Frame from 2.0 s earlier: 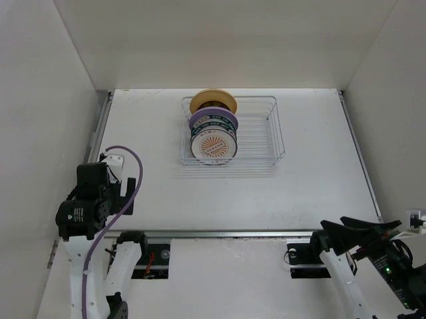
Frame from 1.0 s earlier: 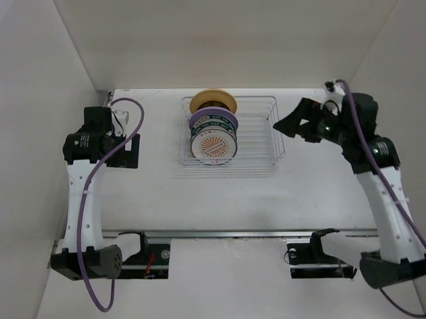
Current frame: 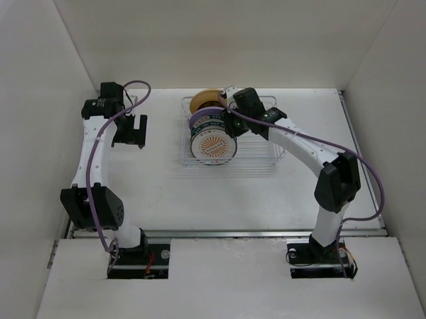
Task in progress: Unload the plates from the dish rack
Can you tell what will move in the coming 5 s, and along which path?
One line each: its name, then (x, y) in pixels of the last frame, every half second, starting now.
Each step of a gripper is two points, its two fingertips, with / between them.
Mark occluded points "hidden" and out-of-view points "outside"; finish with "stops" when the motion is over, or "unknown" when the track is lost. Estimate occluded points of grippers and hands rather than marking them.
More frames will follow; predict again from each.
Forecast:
white plate with orange sunburst: (214, 146) (213, 146) (211, 140) (216, 124) (226, 144) (228, 203) stops
white plate with green rim: (214, 140) (214, 140) (213, 138) (212, 138) (212, 138) (212, 138) (212, 138) (212, 138) (215, 132) (220, 130) (228, 191)
robot's left gripper: (114, 145)/(141, 147) (134, 132)/(159, 136) (148, 134)/(172, 138) (149, 134)/(173, 137) (153, 128)/(176, 136) (182, 121)/(200, 136) (194, 126)/(207, 137) (197, 127)/(203, 133) (199, 128)/(200, 130) (197, 120)/(199, 121) (211, 181)/(212, 182)
robot's right gripper: (226, 132)/(231, 129) (224, 132)/(226, 131) (228, 132)/(228, 132) (236, 117)/(236, 117) (248, 148)/(248, 148) (249, 198)/(249, 198) (246, 196)/(254, 197) (247, 192)/(262, 193) (249, 187)/(264, 188) (253, 168)/(270, 169) (277, 143)/(298, 151)

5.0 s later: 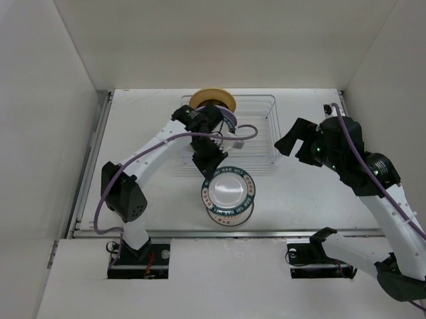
white plate with green rim: (228, 191) (232, 196) (228, 203) (230, 201) (229, 203) (229, 203) (229, 203) (229, 203) (229, 203) (227, 203) hidden
white plate with green rim: (212, 132) (212, 132) (212, 132) (212, 132) (212, 132) (212, 132) (209, 124) (217, 106) (223, 157) (227, 198) (225, 202)
robot's left gripper: (209, 178)/(210, 180) (217, 182)/(218, 183) (207, 175)/(217, 192) (174, 134)/(196, 150) (151, 137)/(175, 146) (163, 144)/(175, 148) (174, 149)/(176, 149) (175, 148)/(176, 148) (172, 147)/(176, 148) (169, 142)/(178, 144) (165, 139)/(178, 141)
robot's right gripper: (277, 143)/(297, 150) (278, 144)/(299, 152) (271, 146)/(292, 153) (246, 128)/(266, 128) (225, 128)/(233, 125) (225, 122)/(231, 119) (224, 122)/(224, 122) (232, 109)/(232, 109) (244, 164)/(244, 164) (245, 197)/(248, 197) (242, 176)/(258, 174)

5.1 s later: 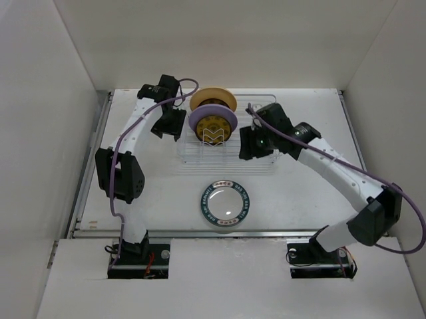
small yellow patterned plate: (213, 130) (213, 130) (213, 130) (209, 125) (216, 112) (202, 132) (176, 183) (171, 193) stops
robot's left gripper: (163, 137)/(176, 140) (151, 128)/(165, 132) (158, 136)/(171, 139) (174, 143)/(181, 145) (175, 144)/(178, 144) (159, 133)/(182, 139) (107, 132)/(138, 133) (108, 137)/(139, 137) (139, 107)/(165, 112) (185, 102)/(202, 113) (193, 107)/(195, 108)
robot's right gripper: (240, 156)/(251, 153) (224, 125)/(232, 122) (219, 125)/(227, 120) (224, 120)/(224, 120) (232, 110)/(232, 110) (234, 113)/(234, 113) (195, 180)/(195, 180) (185, 191)/(190, 189) (194, 163)/(207, 157) (230, 136)/(245, 134) (231, 139)/(247, 137)

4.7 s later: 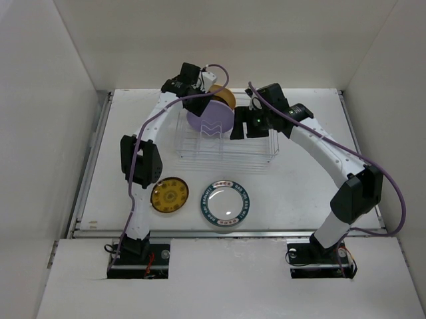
purple plate: (210, 117) (215, 111) (209, 89) (164, 115) (144, 141) (145, 149) stops
small teal patterned plate: hidden hidden (215, 118) (215, 118) (215, 118) (215, 118) (215, 118) (212, 117) (213, 112) (221, 97) (195, 137)
robot's left gripper: (189, 105)/(200, 112) (192, 106)/(194, 108) (186, 91)/(188, 92) (125, 126)/(127, 125) (129, 161)/(131, 160) (124, 167)/(134, 161) (118, 170)/(131, 163) (120, 157)/(134, 154) (156, 135)/(169, 138) (169, 136)/(182, 138) (141, 130)/(157, 131)
robot's right gripper: (231, 138)/(246, 136) (232, 140)/(247, 139) (234, 142)/(250, 141) (234, 141)/(249, 140) (232, 140)/(247, 140) (222, 124)/(239, 123) (218, 117)/(231, 115) (223, 114)/(229, 112) (228, 113)/(229, 112) (235, 100)/(235, 100) (221, 113)/(221, 113)

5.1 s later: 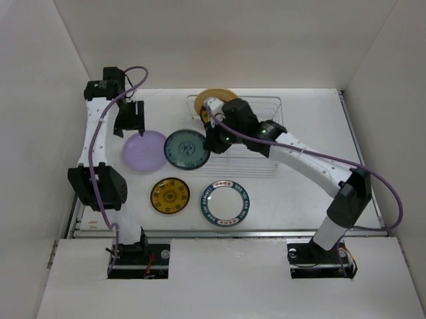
small teal patterned plate: (187, 150) (172, 191) (169, 195) stops
robot's left gripper: (125, 136)/(142, 134) (107, 144)/(129, 141) (107, 144)/(129, 141) (108, 140)/(130, 137) (114, 135)/(137, 134) (126, 127)/(147, 128) (131, 127)/(152, 129) (131, 130)/(152, 133) (131, 130)/(151, 133) (132, 130)/(152, 132) (135, 131)/(155, 133)
robot's right gripper: (205, 146)/(205, 146) (187, 187)/(187, 187) (185, 191)/(195, 183) (187, 171)/(203, 160) (221, 131)/(242, 127) (237, 115)/(257, 114) (229, 105)/(244, 103) (227, 109)/(241, 106) (230, 114)/(243, 111) (223, 108)/(233, 105) (229, 107)/(230, 107)

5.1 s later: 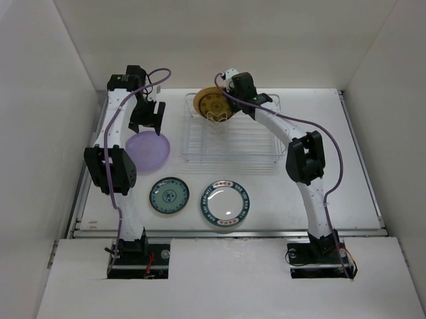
small yellow patterned plate: (216, 108) (210, 90) (170, 165) (170, 186) (169, 195) stops
robot's left gripper: (139, 132)/(159, 134) (137, 131)/(157, 133) (109, 126)/(133, 125) (105, 133)/(130, 132) (122, 118)/(145, 118) (168, 94)/(188, 101) (193, 93)/(207, 99) (198, 96)/(200, 98) (193, 99)/(195, 100) stops
robot's right gripper: (230, 105)/(232, 104) (226, 91)/(226, 91) (186, 164)/(186, 164) (185, 183)/(186, 182) (184, 176)/(190, 171) (235, 123)/(247, 124) (278, 115)/(293, 120) (277, 117)/(292, 122) (276, 117)/(291, 122) (277, 115)/(293, 119) (277, 123)/(285, 125)

